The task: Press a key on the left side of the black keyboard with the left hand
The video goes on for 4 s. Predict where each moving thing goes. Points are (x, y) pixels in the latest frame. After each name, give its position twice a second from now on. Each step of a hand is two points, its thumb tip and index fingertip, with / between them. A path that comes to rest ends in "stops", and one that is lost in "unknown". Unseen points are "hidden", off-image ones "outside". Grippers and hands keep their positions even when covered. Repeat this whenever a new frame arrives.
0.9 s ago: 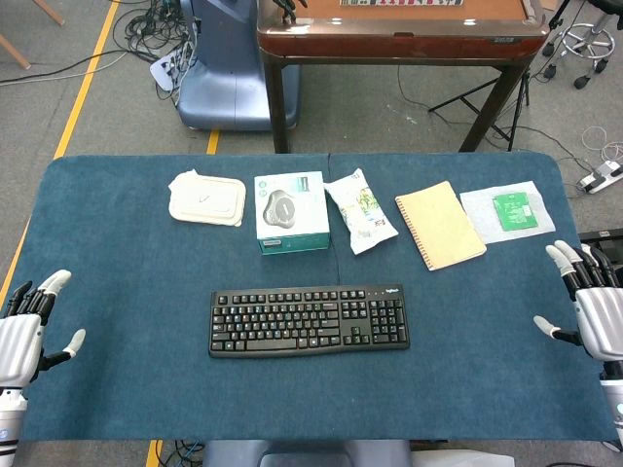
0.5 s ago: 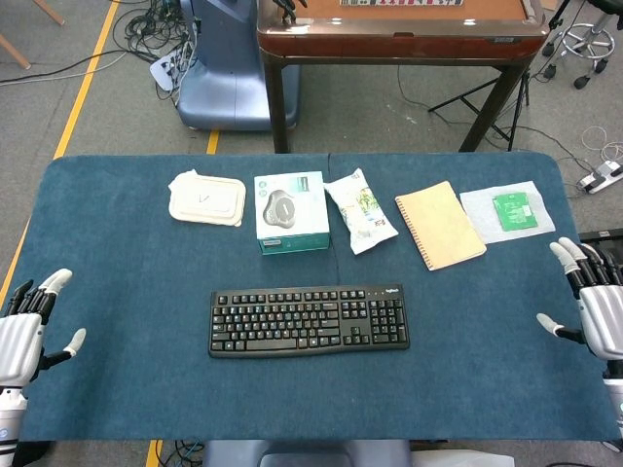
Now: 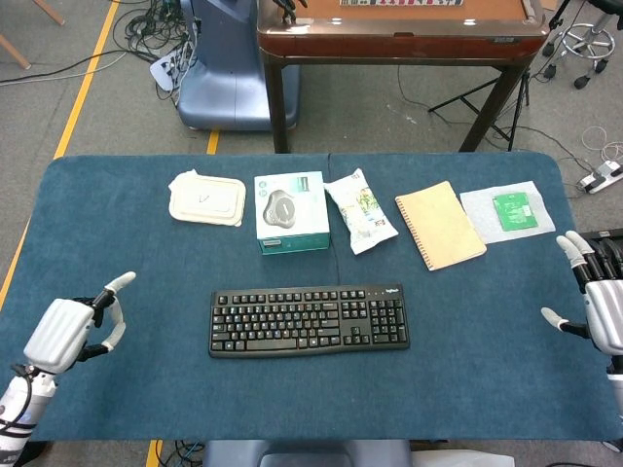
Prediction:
left robot hand: (123, 324)/(133, 275) (172, 331)/(205, 309) (211, 336)/(244, 318) (230, 334)/(261, 321) (232, 336)/(261, 324) (231, 338)/(261, 326) (224, 329)/(255, 313) (177, 301)/(193, 257) (95, 313)/(77, 263)

